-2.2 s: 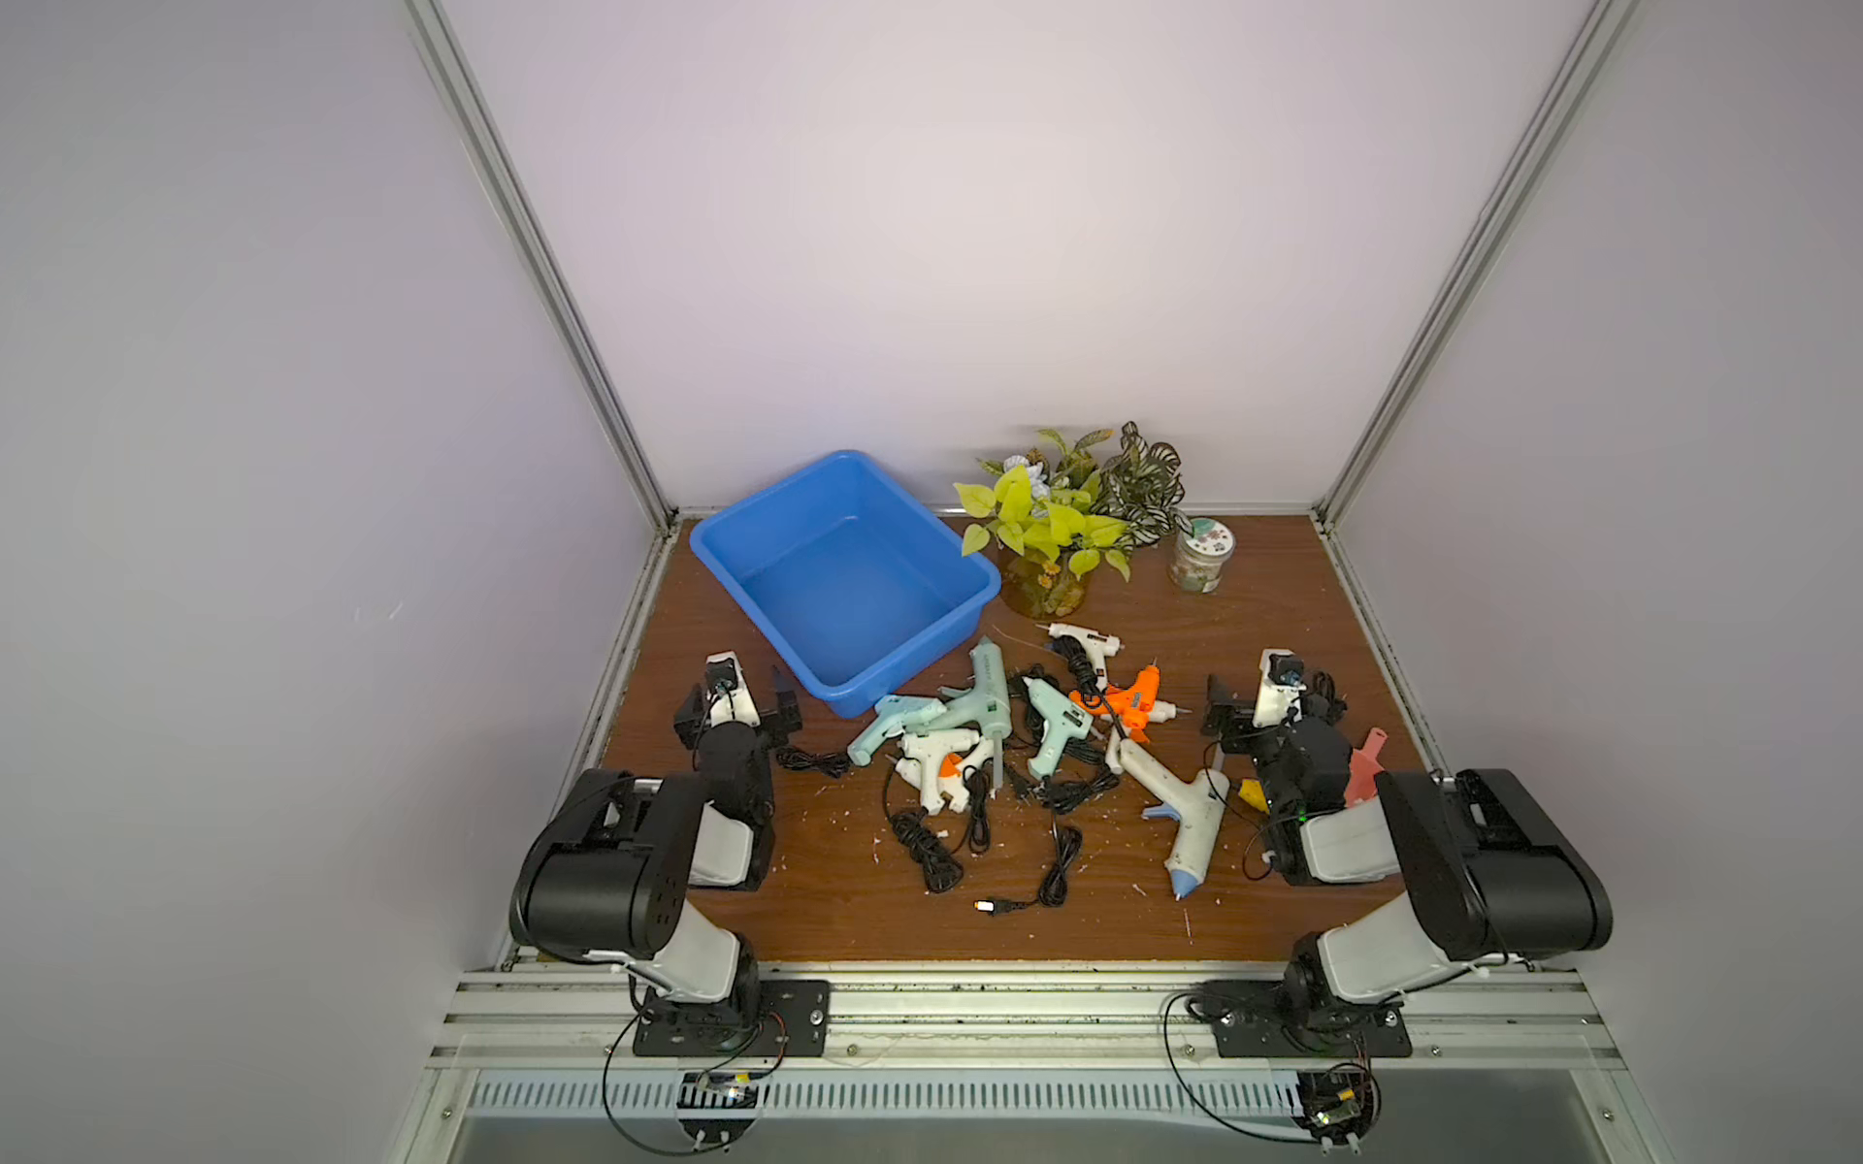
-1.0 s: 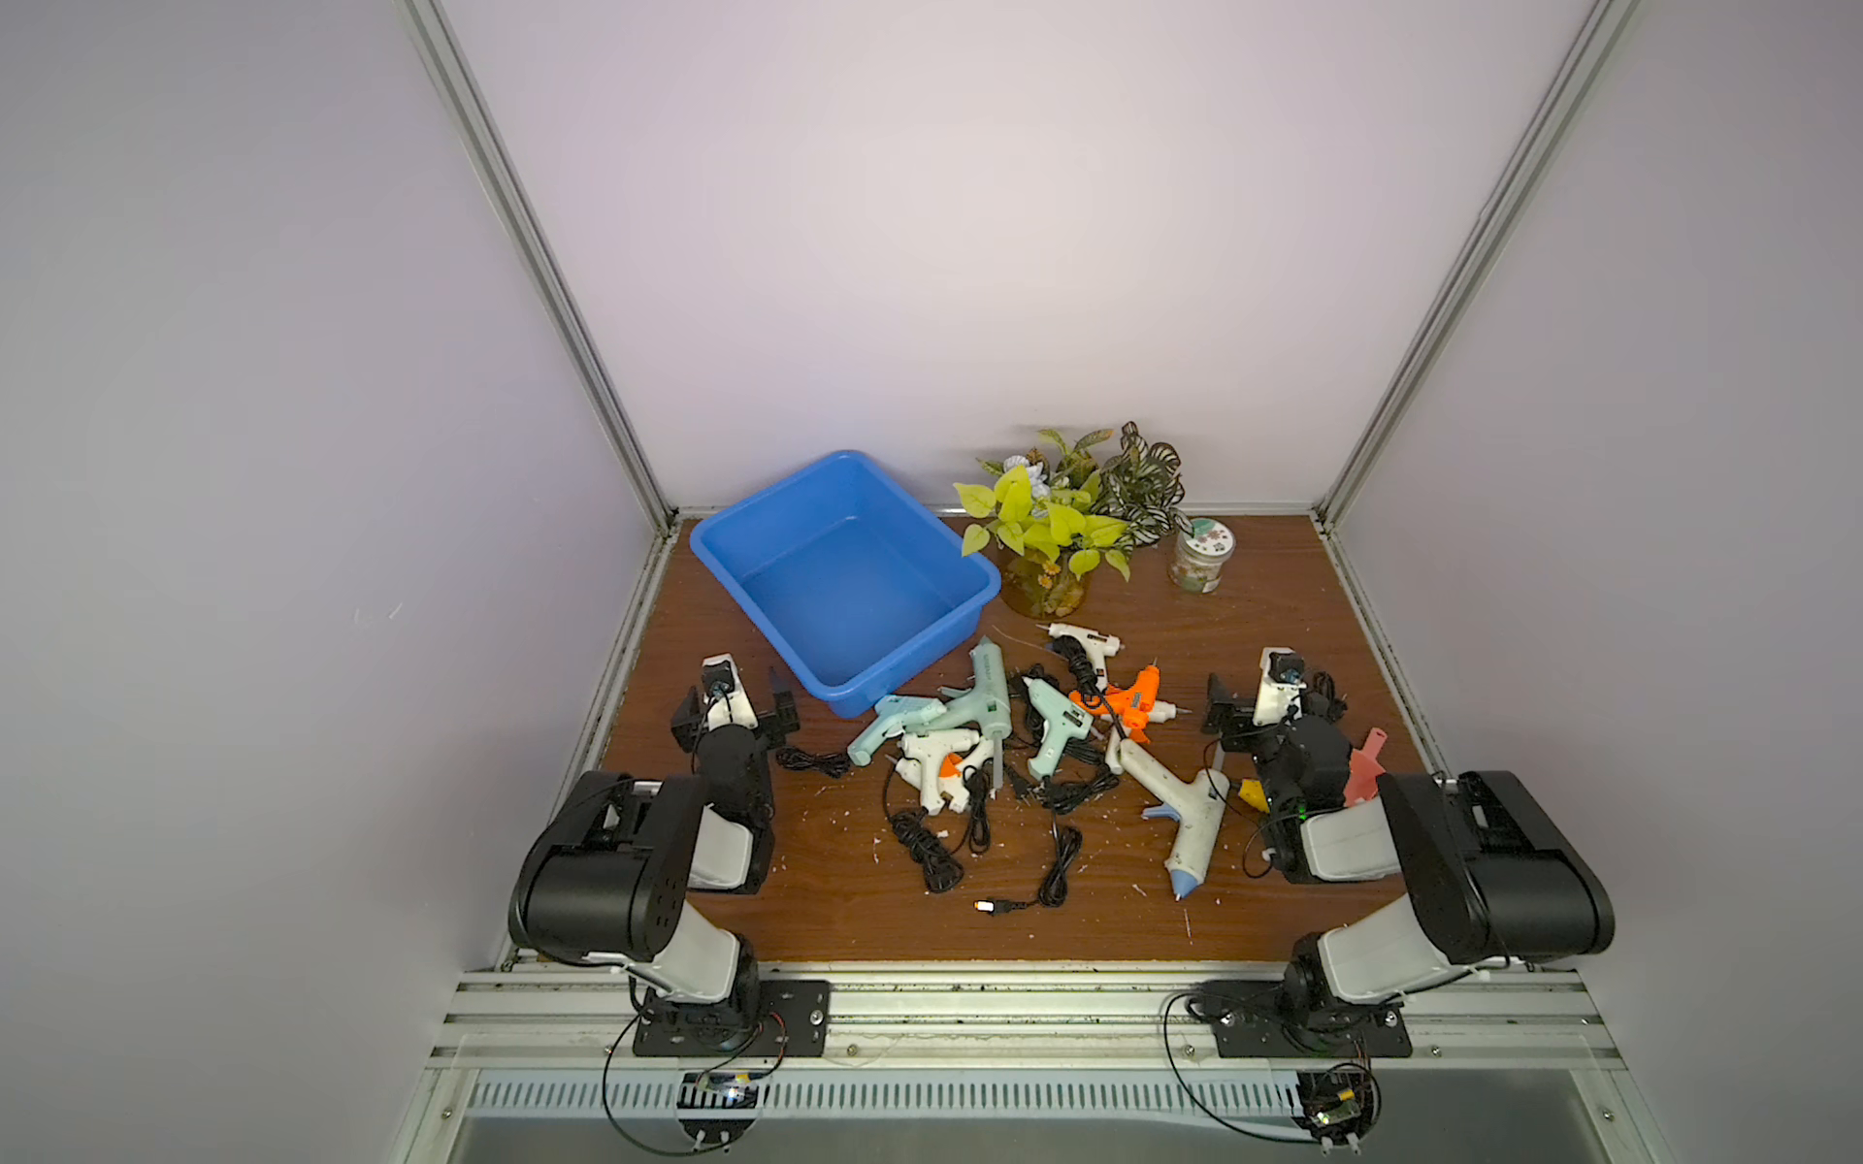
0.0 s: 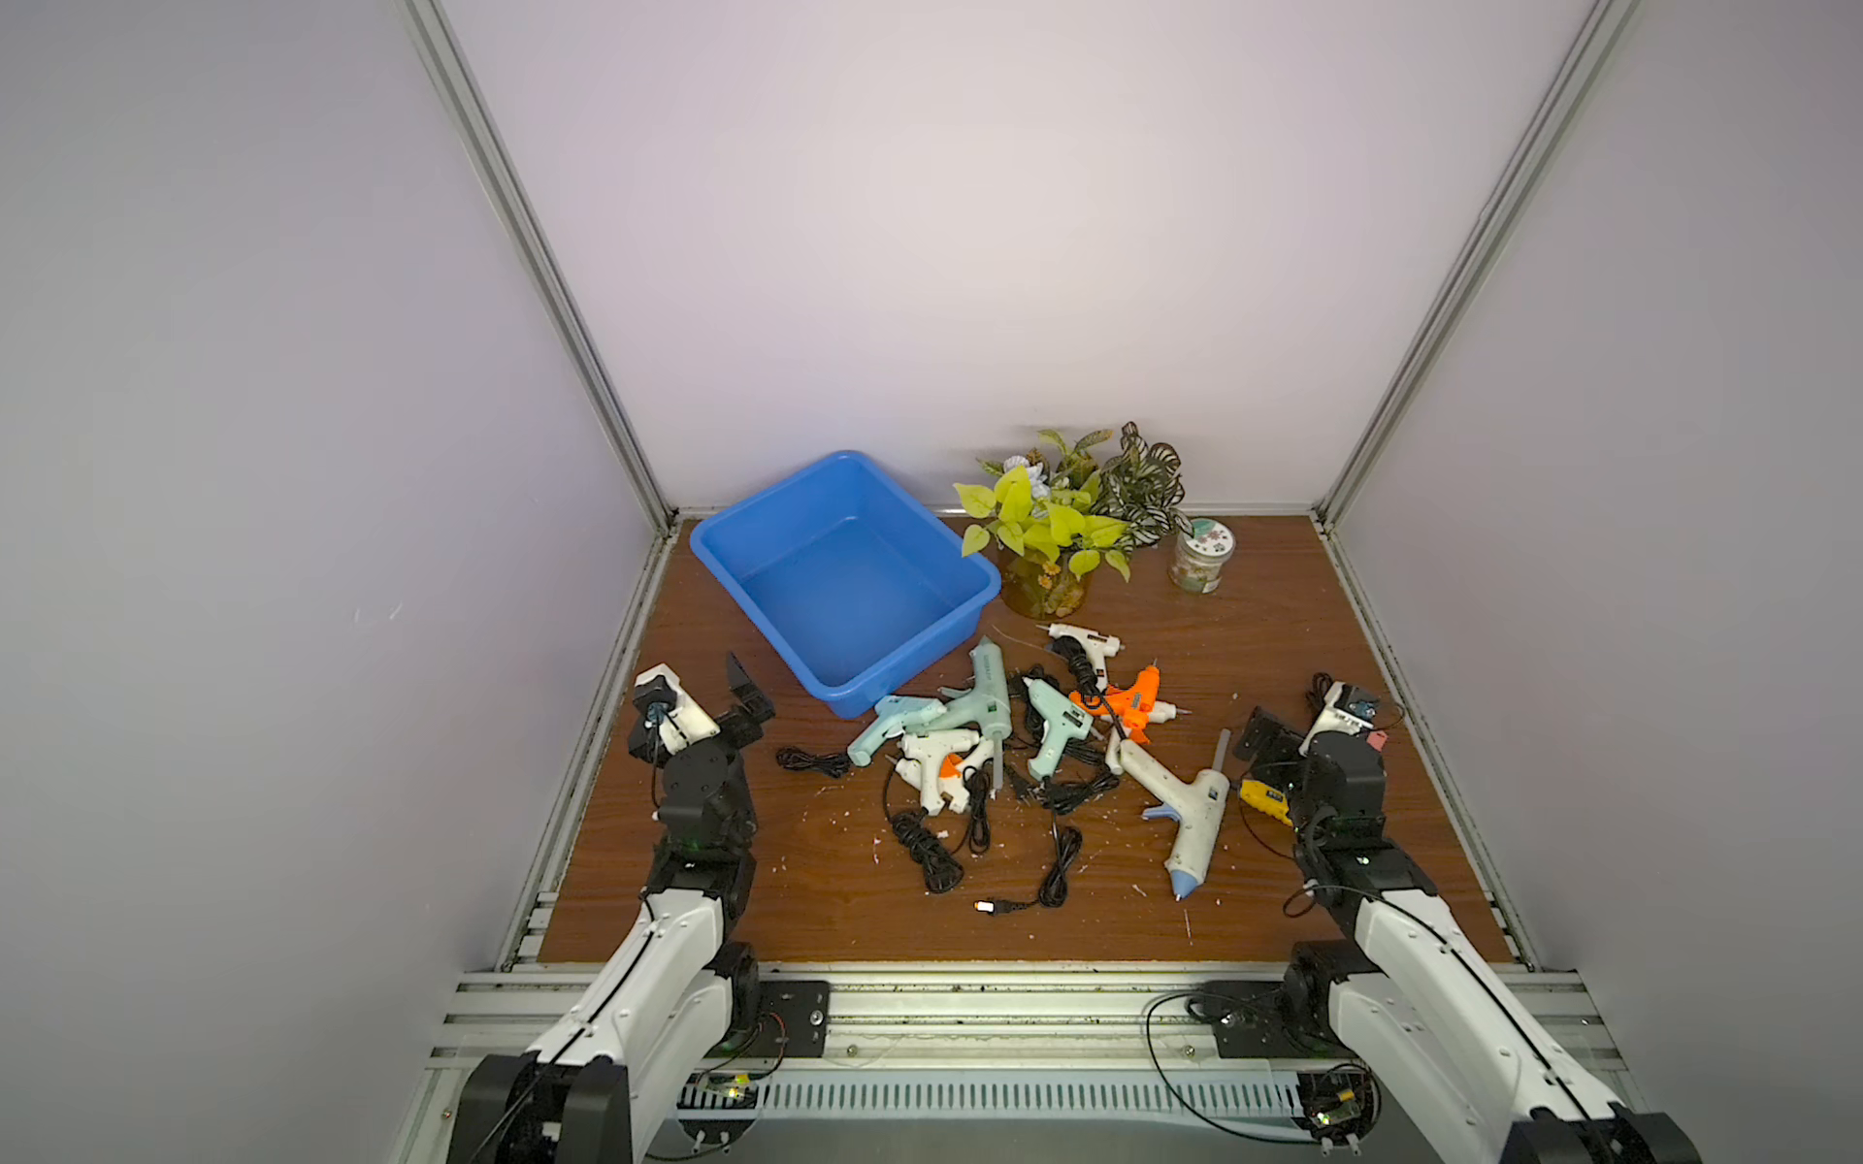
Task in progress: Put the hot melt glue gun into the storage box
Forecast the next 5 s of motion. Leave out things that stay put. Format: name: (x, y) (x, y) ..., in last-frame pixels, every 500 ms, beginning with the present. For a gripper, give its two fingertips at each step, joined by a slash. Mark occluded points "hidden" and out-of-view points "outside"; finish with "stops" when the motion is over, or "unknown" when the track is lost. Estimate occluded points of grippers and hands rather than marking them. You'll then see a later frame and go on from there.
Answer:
large white glue gun with blue tip: (1179, 812) (1179, 812) (1173, 812) (1170, 810) (1167, 809) (1162, 804) (1164, 792) (1182, 747) (1163, 697) (1121, 654) (1069, 640)
robot's left gripper: (657, 692)/(731, 655) (675, 697)/(742, 658) (690, 699)/(756, 662) (697, 692)/(762, 657) (700, 686)/(764, 651) (709, 689)/(772, 655) (710, 682)/(774, 648) (725, 655)/(785, 624) (776, 632)/(829, 610) (841, 624)/(881, 611) (957, 628)/(995, 633)
robot's right gripper: (1254, 709)/(1323, 741) (1182, 749)/(1243, 772) (1173, 773)/(1222, 795) (1169, 791)/(1224, 817) (1155, 817)/(1201, 838) (1158, 836)/(1198, 854) (1162, 822)/(1193, 834) (1186, 774)/(1218, 783) (1157, 722)/(1187, 728) (1107, 679)/(1134, 681) (1064, 671)/(1091, 670)

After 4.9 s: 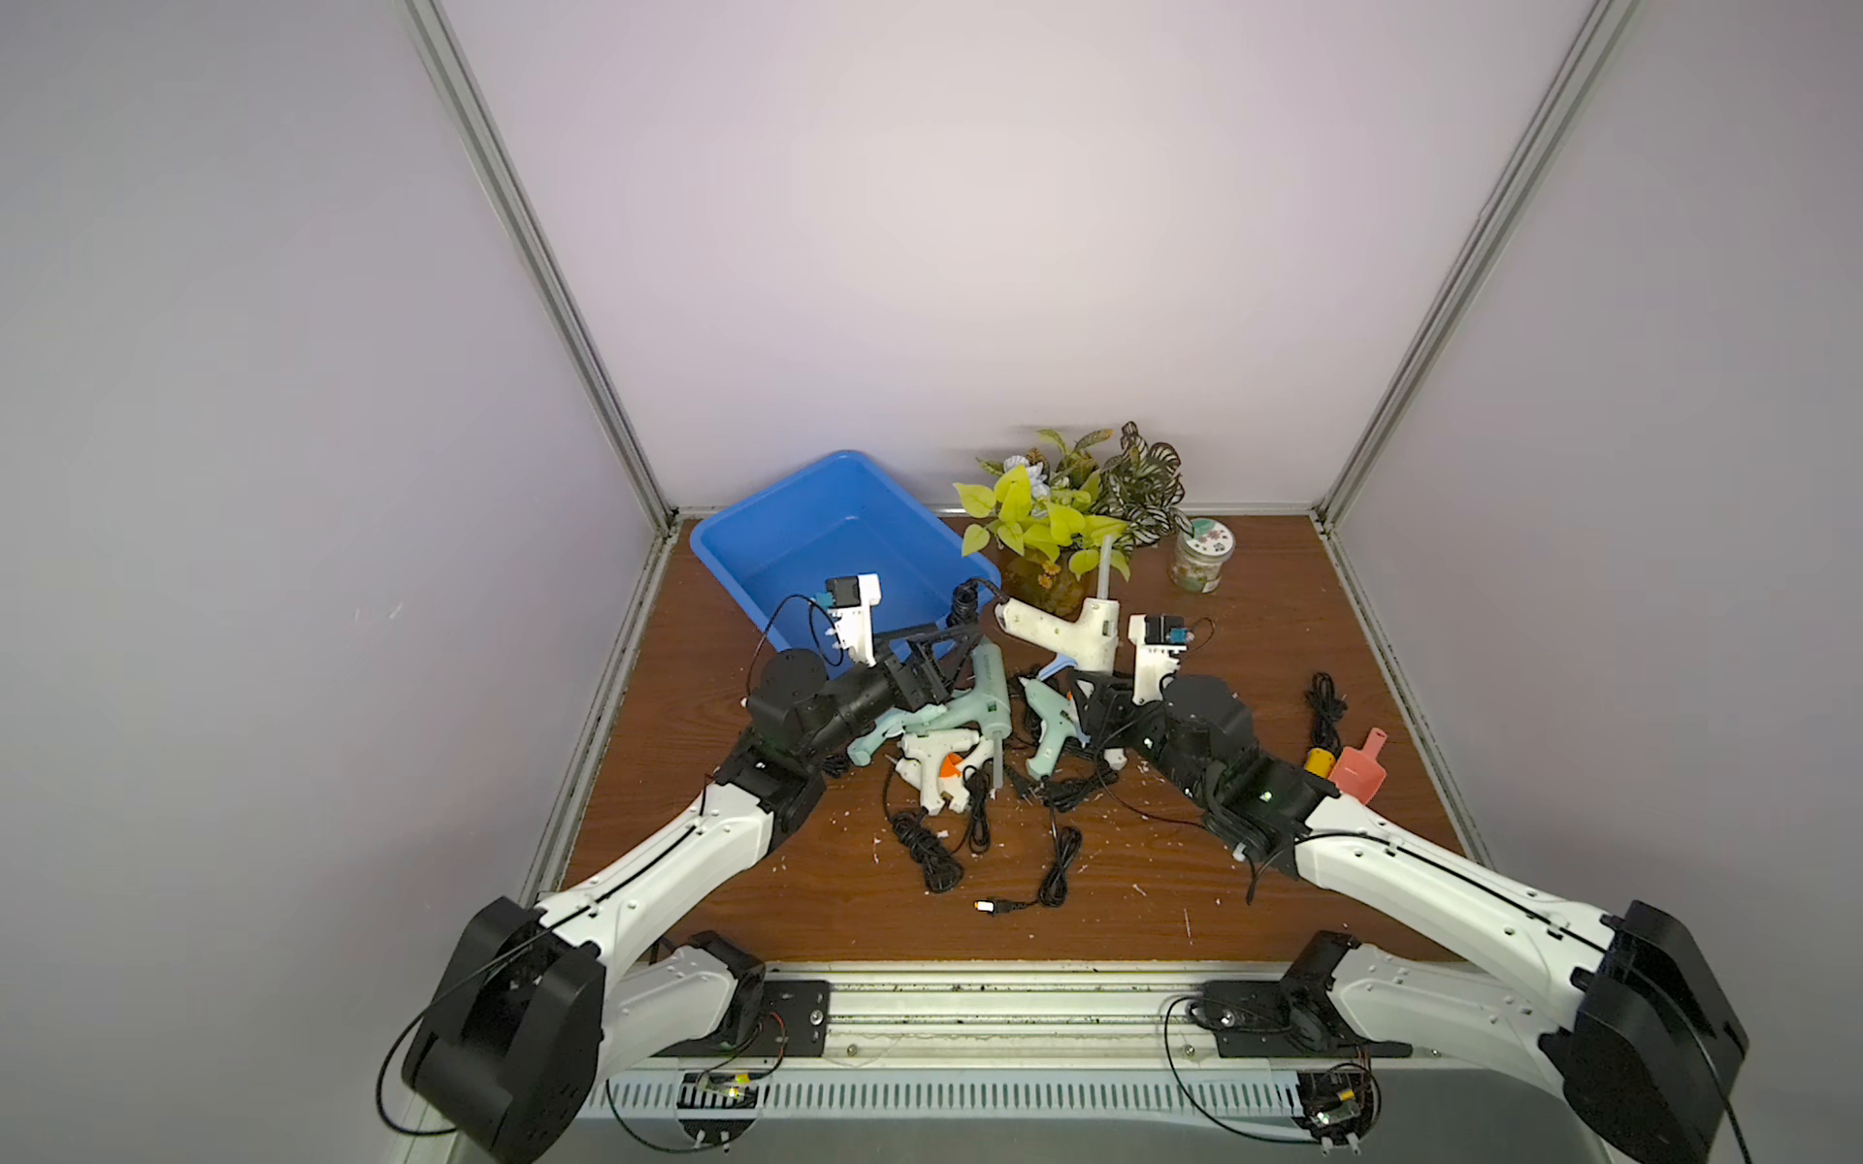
large white glue gun with blue tip: (1074, 640) (1048, 640) (1039, 640) (1015, 621) (933, 573) (883, 548) (875, 581) stops
robot's left gripper: (938, 629)/(978, 632) (1004, 624)/(1031, 630) (1012, 617)/(1022, 618) (984, 594)/(991, 594) (885, 543)/(893, 543) (838, 516)/(854, 512) (847, 553)/(862, 547) (851, 564)/(874, 551) (794, 543)/(850, 515) (742, 550)/(807, 519) (711, 579)/(781, 545)
robot's right gripper: (1069, 672)/(1097, 671) (1043, 671)/(1069, 669) (1037, 672)/(1065, 669) (1023, 659)/(1080, 650) (1070, 647)/(1136, 640) (1089, 655)/(1161, 655) (1089, 668)/(1163, 672) (1092, 693)/(1139, 698) (1061, 713)/(1094, 720) (1040, 733)/(1077, 742) (1028, 726)/(1068, 735)

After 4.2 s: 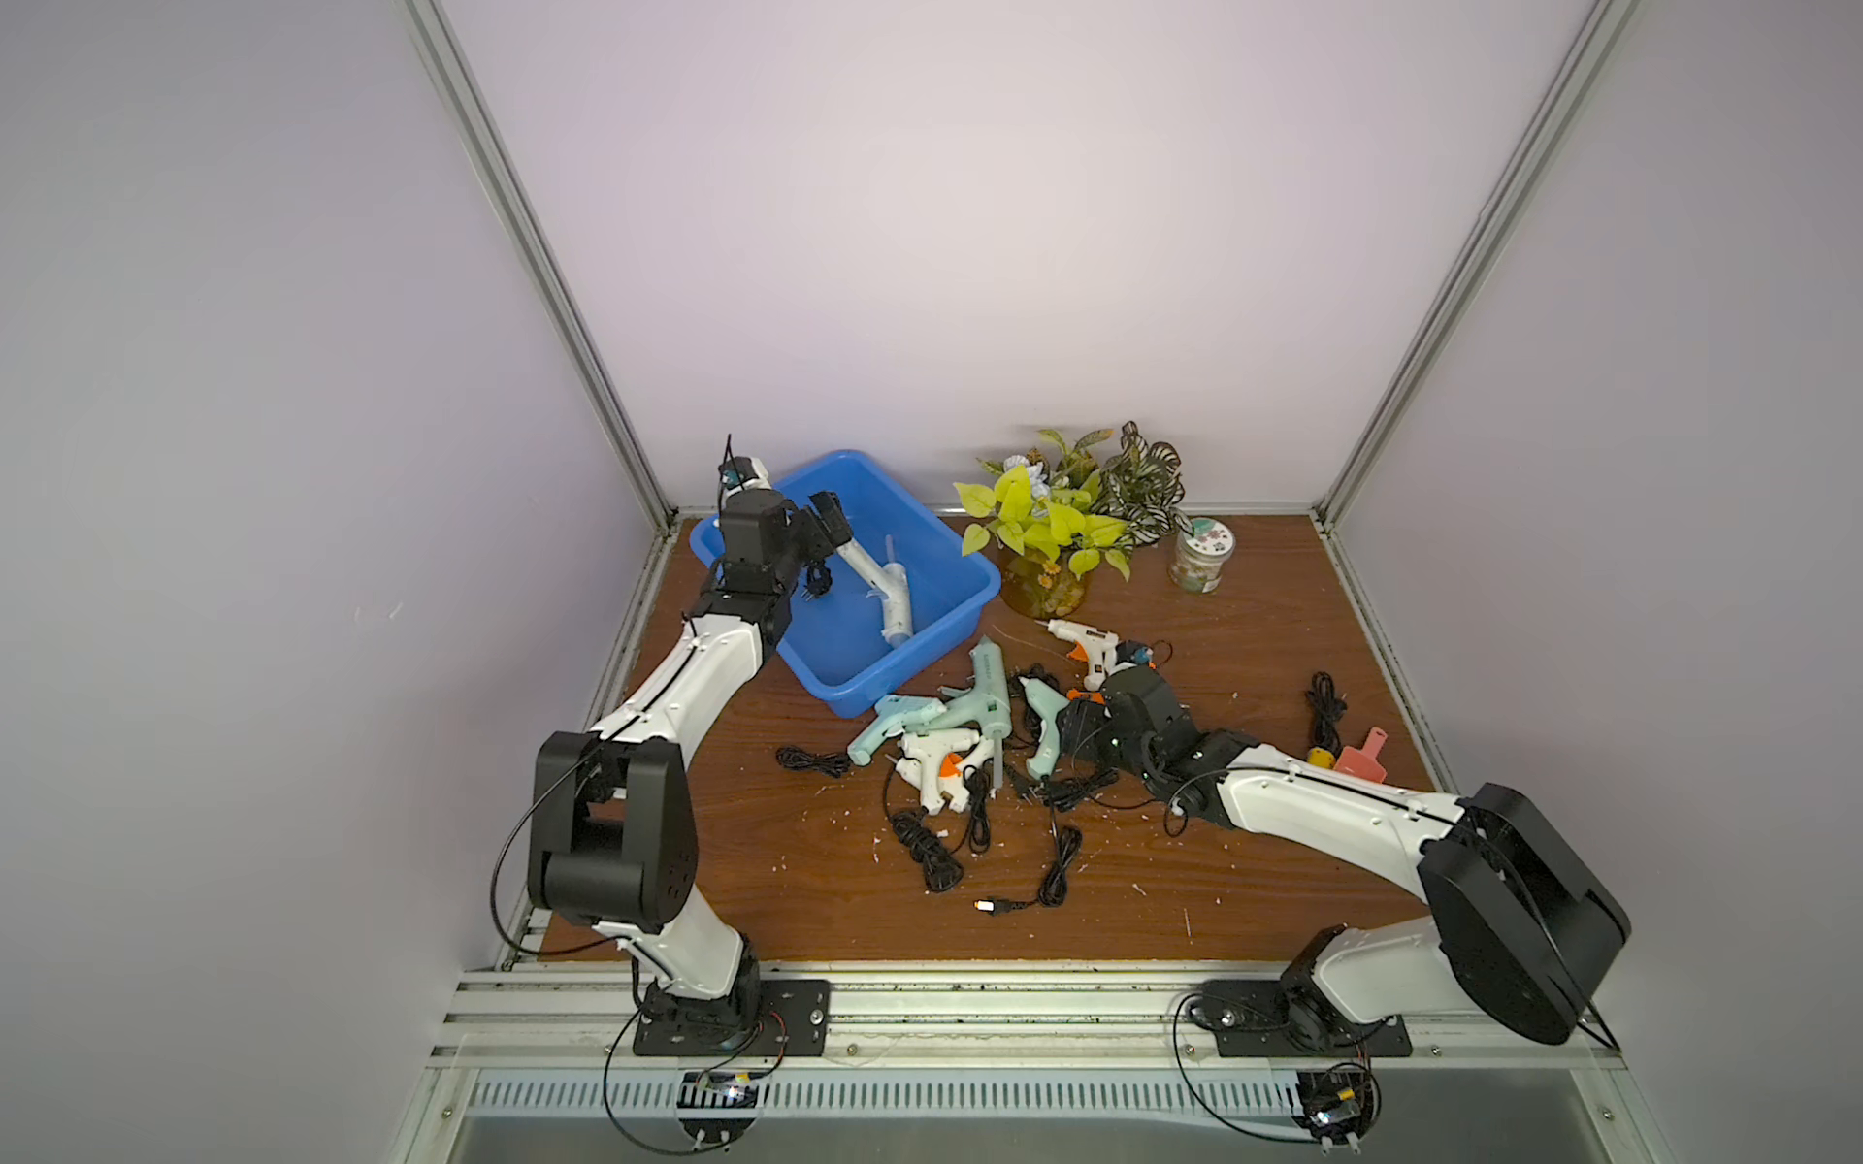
small mint green glue gun: (1051, 722) (1055, 719) (1059, 716) (1062, 713) (1062, 658) (1048, 649) (1033, 643) (1008, 625) (922, 511) (882, 475) (869, 512)
robot's left gripper: (771, 526)/(832, 497) (729, 565)/(796, 533) (708, 582)/(778, 549) (758, 591)/(821, 566) (903, 591)/(941, 589) (1000, 615)/(1023, 625) (1021, 625)/(1030, 628) (1013, 614)/(1020, 616) (898, 476)/(906, 476) (842, 429)/(853, 426) (856, 505)/(866, 499)
robot's right gripper: (1056, 717)/(1092, 726) (1028, 732)/(1066, 740) (1039, 728)/(1067, 734) (1060, 730)/(1077, 733) (1048, 680)/(1064, 679) (1028, 671)/(1042, 668) (1016, 666)/(1030, 662) (1008, 665)/(1063, 653) (1066, 663)/(1127, 656) (1072, 670)/(1134, 665) (1075, 673)/(1138, 668)

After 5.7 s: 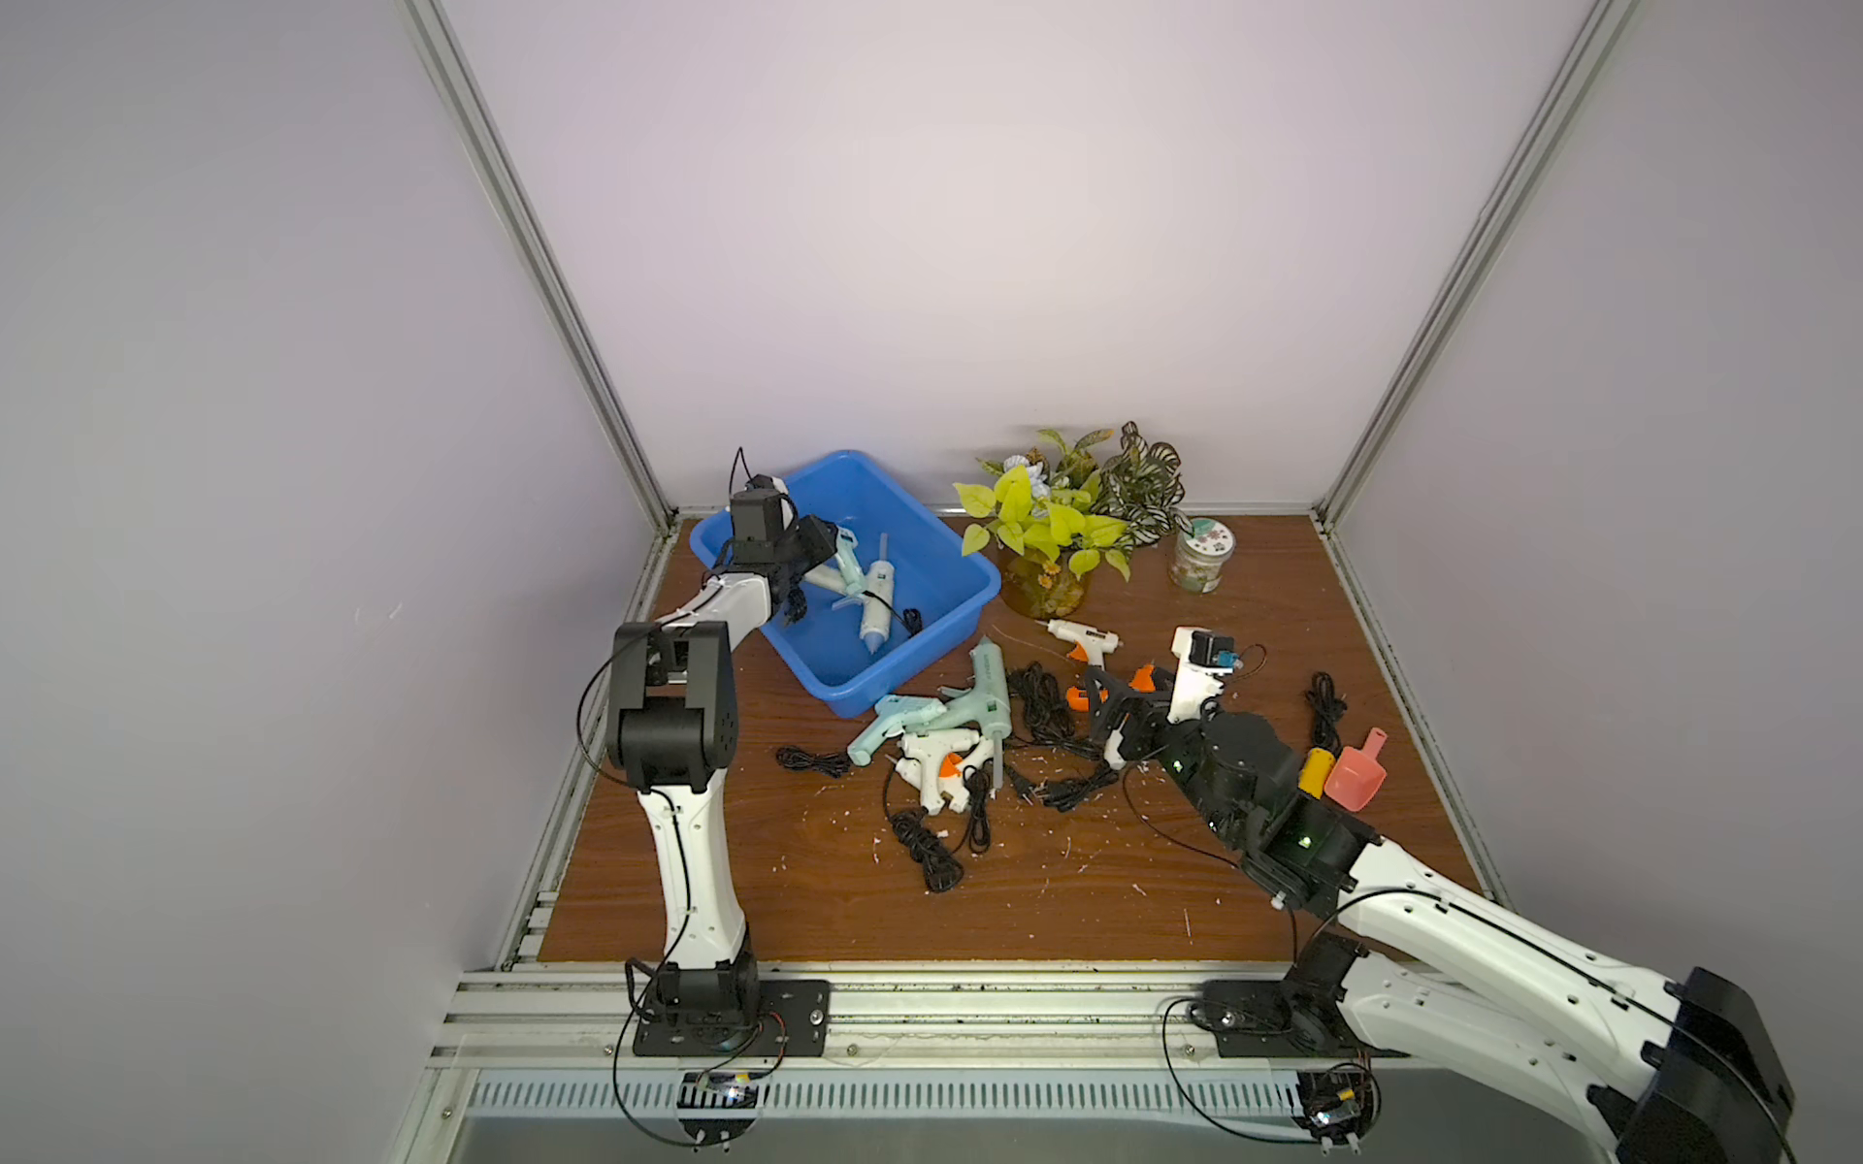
yellow glue gun: (1290, 794) (1290, 794) (1290, 794) (1290, 794) (1290, 794) (1290, 794) (1286, 792) (1268, 778) (1252, 762) (1240, 755) (1223, 738)
robot's left gripper: (820, 535)/(832, 528) (826, 522)/(840, 513) (799, 556)/(836, 531) (754, 516)/(808, 485) (759, 571)/(814, 544) (773, 582)/(827, 559) stops
robot's right gripper: (1085, 671)/(1149, 669) (1086, 671)/(1150, 669) (1100, 679)/(1171, 687) (1135, 684)/(1205, 705) (1246, 703)/(1314, 748) (1320, 721)/(1386, 777) (1300, 749)/(1360, 806) (1273, 750)/(1327, 802) (1234, 736)/(1282, 773) (1242, 729)/(1277, 756) (1222, 713)/(1242, 728)

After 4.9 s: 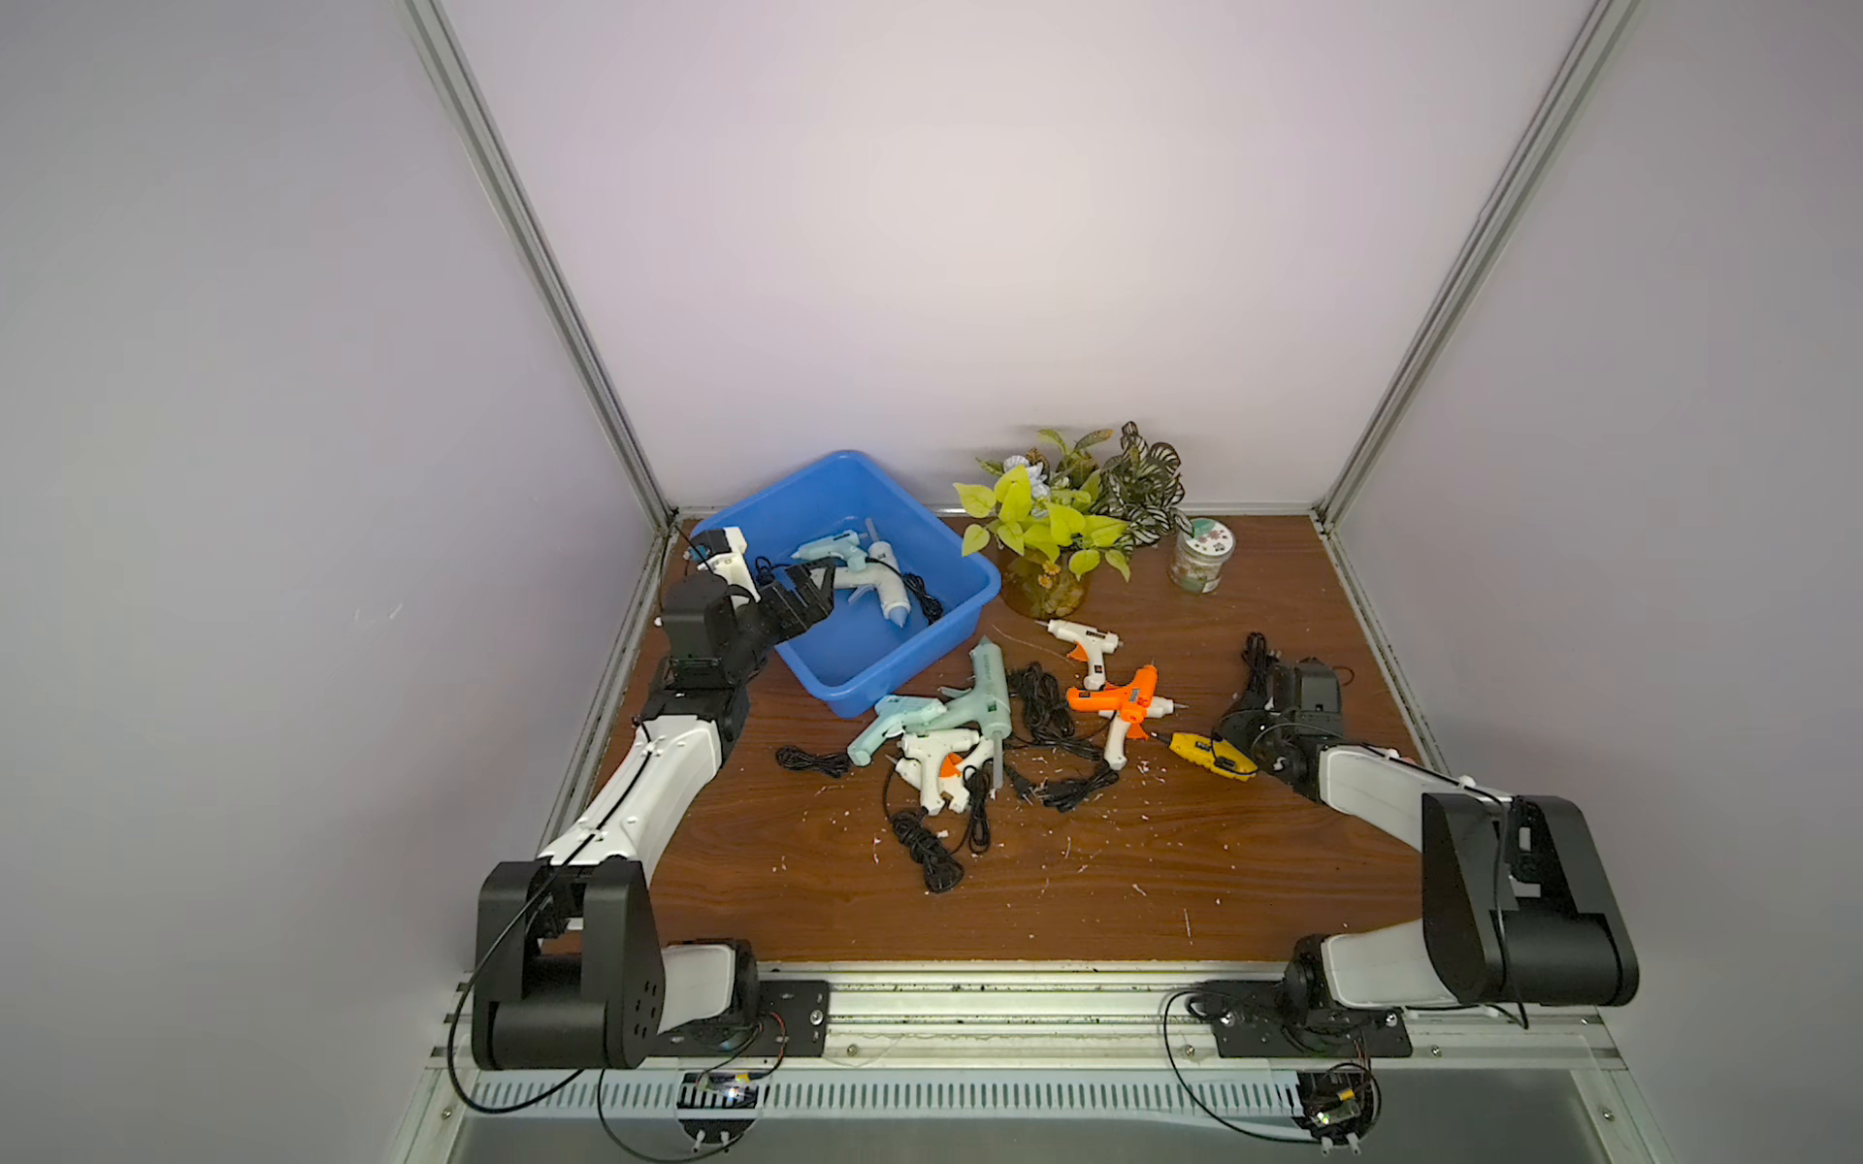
yellow glue gun: (1225, 742) (1215, 727) (1183, 708) (1131, 694) (1111, 693) (1103, 697) (1046, 660) (893, 584) (887, 579) (893, 579) (915, 591)
robot's left gripper: (780, 587)/(830, 563) (798, 593)/(849, 571) (978, 635)/(1031, 650) (1056, 667)/(1102, 697) (1083, 709)/(1113, 735) (1089, 721)/(1102, 733) (1028, 691)/(1043, 703) (882, 615)/(900, 615) (865, 590)/(882, 585) (887, 599)/(902, 593) (865, 599)/(899, 586)
robot's right gripper: (1226, 714)/(1246, 730) (1214, 700)/(1235, 712) (1193, 668)/(1214, 676) (1126, 654)/(1146, 657) (1104, 658)/(1125, 660) (1106, 661)/(1127, 662) (1127, 650)/(1185, 651) (1145, 662)/(1210, 671) (1145, 663)/(1211, 674) (1132, 657)/(1200, 670) (1143, 664)/(1196, 686)

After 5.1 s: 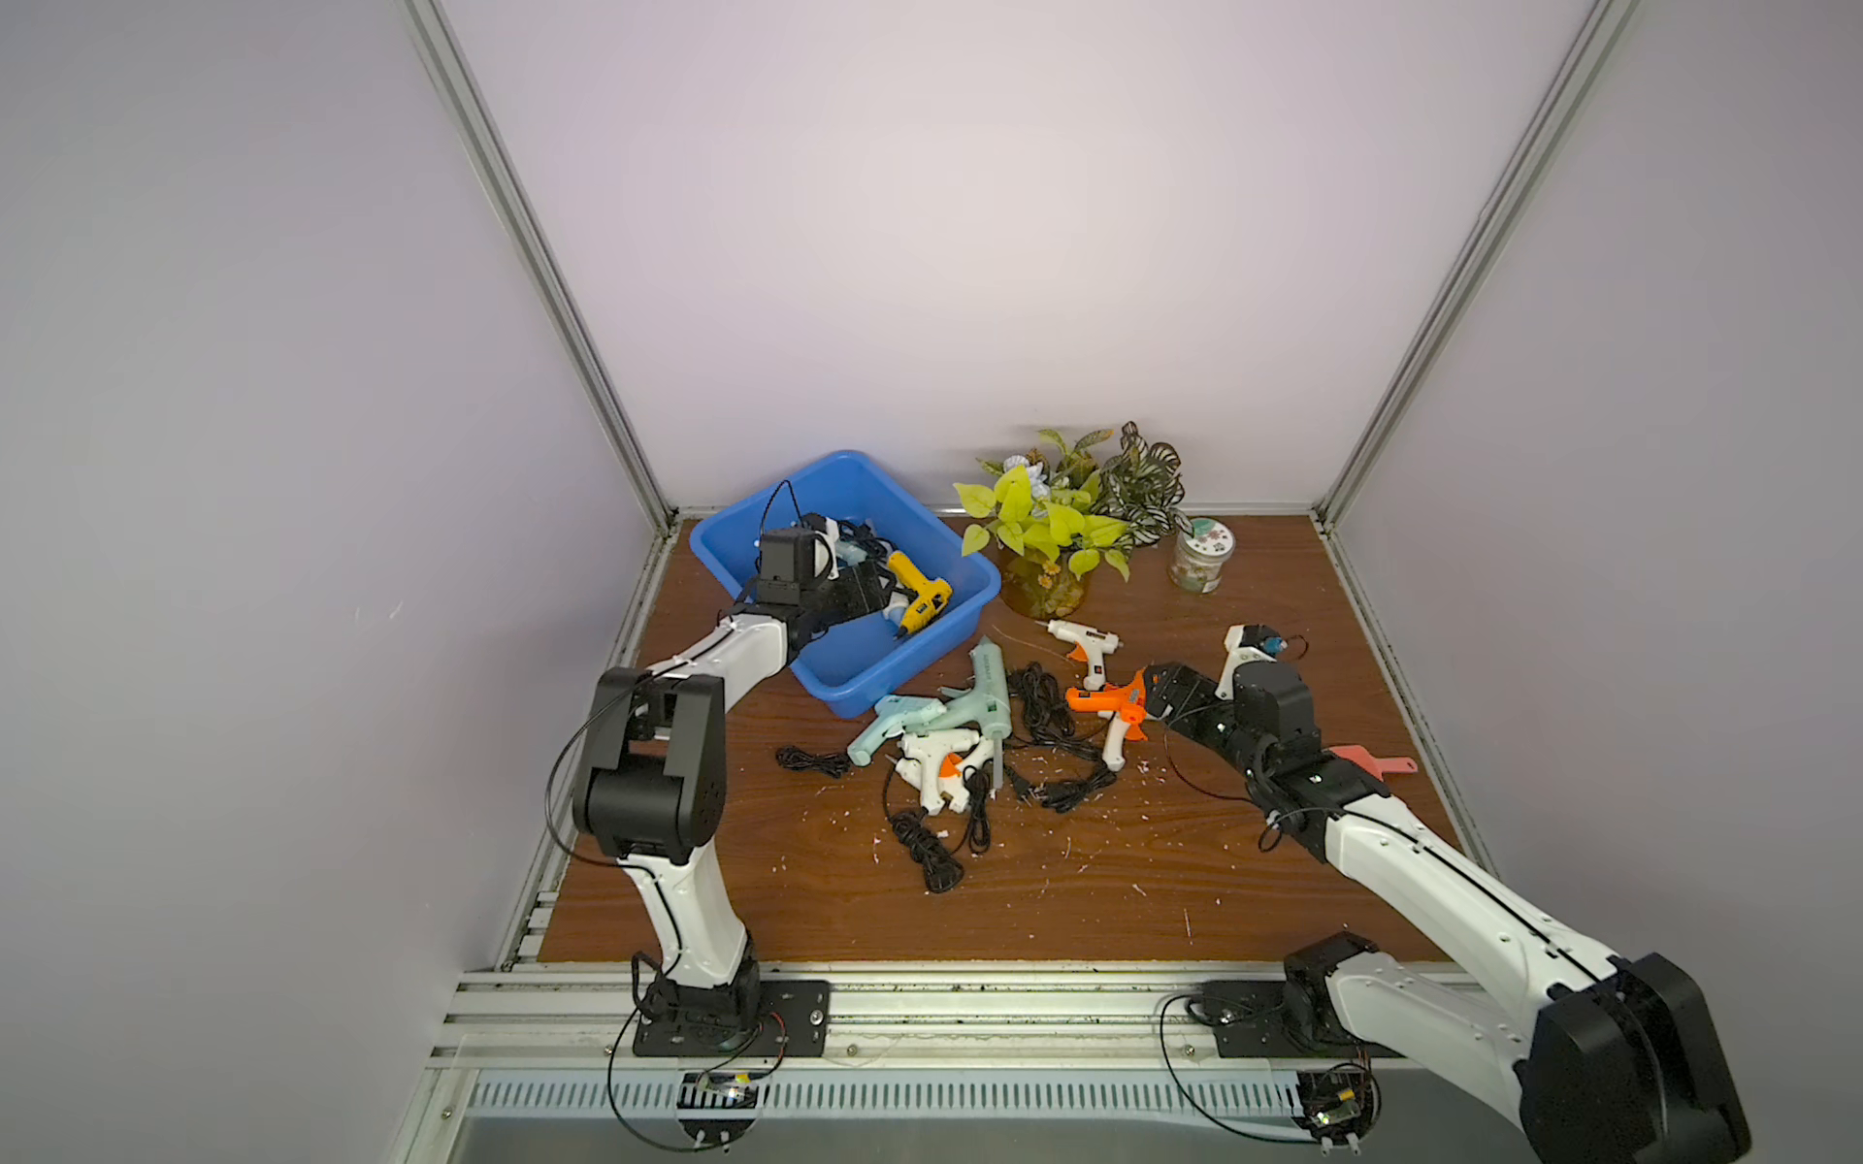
orange glue gun: (1121, 698) (1121, 698) (1121, 698) (1112, 689) (1124, 676) (1121, 659) (1080, 630) (1066, 623) (1008, 585) (947, 544) (888, 518)
robot's left gripper: (853, 592)/(894, 577) (791, 587)/(853, 567) (769, 588)/(834, 568) (769, 592)/(834, 573) (783, 590)/(845, 572) (866, 587)/(908, 588) (999, 616)/(1030, 644) (1032, 643)/(1052, 668) (1041, 649)/(1048, 660) (956, 582)/(970, 589) (856, 555)/(871, 552)
robot's right gripper: (1145, 670)/(1194, 695) (1131, 675)/(1160, 699) (1125, 687)/(1149, 708) (1115, 683)/(1125, 693) (1132, 672)/(1140, 679) (1131, 658)/(1139, 661) (1092, 632)/(1097, 631) (1077, 627)/(1081, 625) (1073, 623)/(1078, 620) (1102, 616)/(1129, 612) (1129, 626)/(1165, 629)

